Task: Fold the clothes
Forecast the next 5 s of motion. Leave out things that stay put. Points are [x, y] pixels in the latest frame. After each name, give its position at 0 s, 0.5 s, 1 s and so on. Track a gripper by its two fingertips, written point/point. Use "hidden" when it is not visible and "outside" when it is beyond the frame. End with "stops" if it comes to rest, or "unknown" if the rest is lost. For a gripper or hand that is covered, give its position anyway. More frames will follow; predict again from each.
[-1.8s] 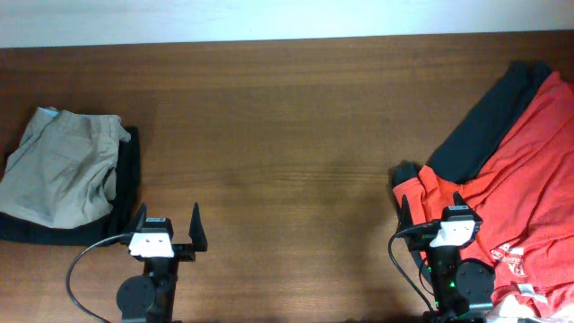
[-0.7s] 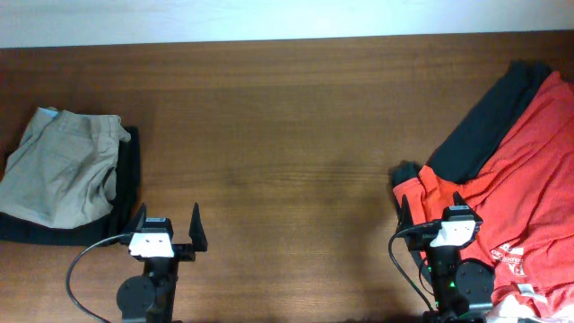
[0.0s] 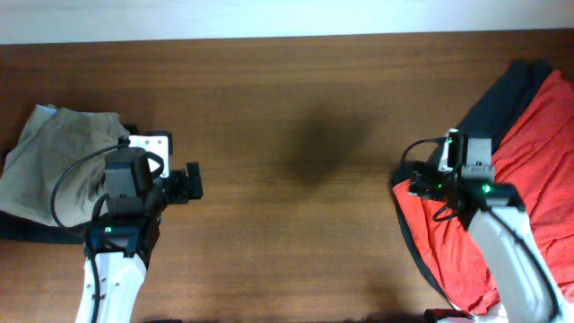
red soccer T-shirt: [509, 206] [509, 206] [509, 197] [504, 198] [502, 199] [502, 199] [482, 167] [434, 151] [386, 163] [355, 139] [317, 122]
robot's left gripper: [148, 167]/[195, 165] [150, 168]/[196, 166] [150, 167]/[196, 166] [150, 167]/[196, 166] [150, 168]/[196, 166] [150, 168]/[196, 166] [150, 168]/[196, 167] [150, 168]/[196, 166] [214, 199]/[249, 200] [188, 133]/[188, 133] [200, 168]/[237, 156]
robot's right gripper: [417, 176]/[456, 184] [437, 204]/[437, 204] [464, 156]/[466, 156] [416, 148]/[446, 155] [394, 156]/[410, 158] [392, 144]/[414, 145] [464, 97]/[464, 97] [249, 99]/[276, 78] [418, 115]/[466, 121] stops

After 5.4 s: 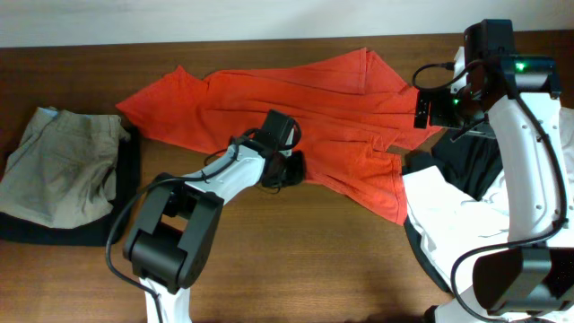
red soccer T-shirt: [296, 117] [274, 135] stops
dark navy garment: [474, 161] [474, 161] [494, 158] [509, 156] [502, 161] [502, 160] [506, 158] [511, 154] stops
white garment: [502, 229] [502, 229] [520, 232] [530, 234] [512, 229] [516, 232] [521, 235] [526, 238] stops
robot's left gripper: [300, 175]/[305, 174] [149, 179]/[186, 156] [160, 221]/[197, 199] [160, 223]/[197, 201] [159, 210]/[196, 193] [159, 212]/[196, 195] [159, 215]/[196, 198] [159, 207]/[194, 195] [183, 194]/[209, 184] [204, 188]/[204, 188] [179, 188]/[179, 188]
robot's right gripper: [418, 120]/[466, 126] [418, 122]/[466, 129] [399, 180]/[407, 180] [516, 196]/[534, 218] [437, 167]/[468, 182] [408, 158]/[427, 163] [483, 188]/[519, 208] [444, 148]/[482, 162] [444, 148]/[482, 162] [443, 148]/[481, 162] [398, 168]/[429, 180]

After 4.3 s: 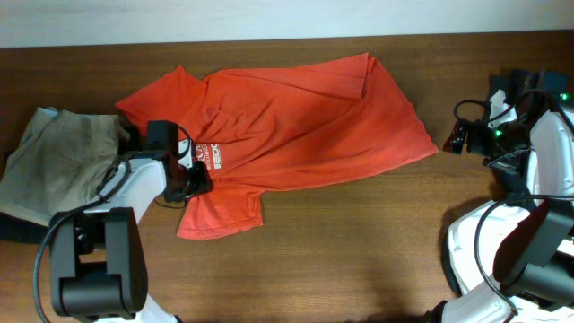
red soccer T-shirt: [274, 135] [272, 134] [270, 133] [281, 124] [320, 91] [286, 92] [260, 34] [305, 121] [305, 136] [307, 126] [307, 126]
robot's left gripper: [194, 189]/[210, 184] [188, 188]/[188, 188] [179, 188]/[179, 188] [183, 183]/[183, 183] [81, 14]/[81, 14] outside [149, 18]/[149, 18] [197, 188]/[197, 188] [184, 188]/[184, 188] [193, 136]/[193, 136] [198, 147]/[231, 143]
robot's right gripper: [444, 148]/[481, 162] [436, 154]/[473, 168] [390, 150]/[415, 165] [408, 152]/[408, 152] [567, 11]/[567, 11] outside [480, 17]/[480, 17] [441, 182]/[441, 182] [454, 192]/[455, 192] [436, 125]/[439, 126] [429, 154]/[437, 156]

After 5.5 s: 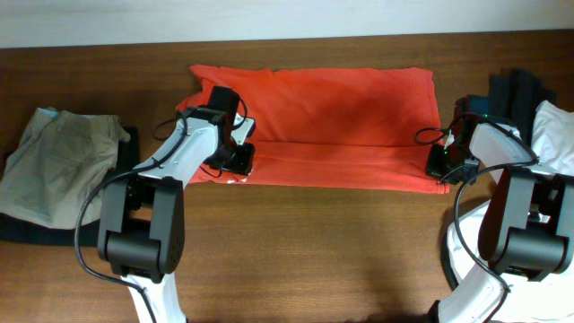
red soccer T-shirt: [314, 129] [314, 129] [314, 129] [313, 130] [312, 128] [312, 135] [313, 152] [314, 156] stops
robot's left gripper: [231, 164]/[248, 167] [240, 173]/[240, 173] [215, 127]/[236, 131] [178, 154]/[202, 150] [182, 169]/[205, 166] [182, 172]/[204, 168] [174, 217]/[191, 212] [187, 86]/[209, 83] [218, 88]/[218, 88] [204, 97]/[204, 97] [205, 98]/[205, 98]
robot's right gripper: [440, 180]/[440, 180] [440, 180]/[440, 180] [440, 181]/[445, 182] [440, 143]/[458, 149] [433, 154]/[433, 154] [426, 161]/[436, 165] [449, 211]/[450, 212] [445, 140]/[477, 153] [450, 124]/[473, 133] [430, 98]/[454, 108] [441, 105]/[441, 105]

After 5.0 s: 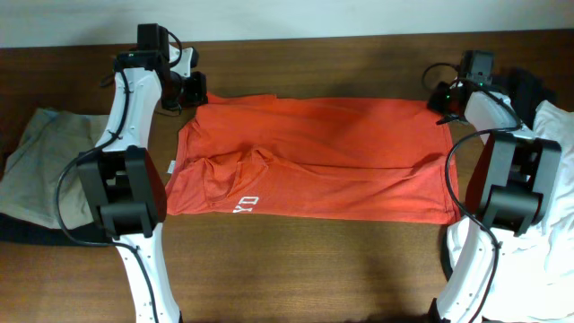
red soccer T-shirt: [312, 158] [309, 178] [305, 184] [305, 184] [305, 184] [305, 184] [308, 186] [308, 186] [301, 185] [291, 184] [291, 184]
robot's left gripper: [205, 98]/[205, 98] [187, 135]/[187, 135] [181, 185]/[202, 180] [191, 121]/[216, 119] [209, 138]/[209, 138] [204, 160]/[204, 160] [173, 174]/[176, 174] [161, 146]/[180, 143] [176, 156]/[176, 156] [152, 139]/[176, 134] [216, 158]/[226, 158]
robot's right gripper: [441, 105]/[441, 105] [460, 147]/[461, 147] [455, 190]/[483, 198] [441, 178]/[472, 187] stops

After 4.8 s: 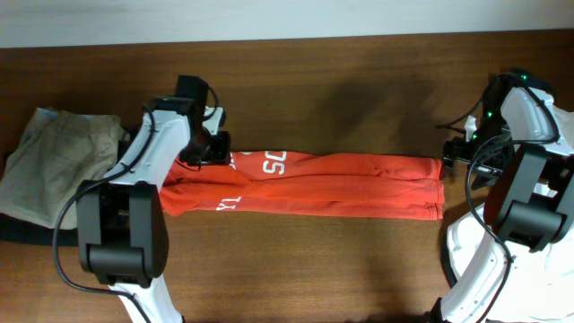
red soccer T-shirt: [291, 184] [291, 184] [291, 184] [288, 183] [299, 178] [299, 177] [295, 176] [291, 176] [277, 169] [286, 167] [288, 166]
robot's left gripper: [209, 158]/[227, 157] [225, 160]/[225, 160] [239, 141]/[263, 152] [172, 131]/[209, 129] [161, 138]/[199, 135] [161, 139]/[199, 135] [166, 164]/[208, 160] [209, 181]/[211, 181] [237, 131]/[238, 131] [308, 145]/[314, 147] [217, 90]/[240, 92]
robot's right gripper: [441, 179]/[471, 188] [441, 179]/[471, 188] [440, 178]/[472, 188] [414, 189]/[423, 190] [421, 154]/[422, 154] [334, 161]/[350, 159] [338, 161]/[361, 156] [341, 161]/[362, 158] [399, 143]/[422, 146] [398, 146]/[422, 149] [318, 139]/[340, 133]

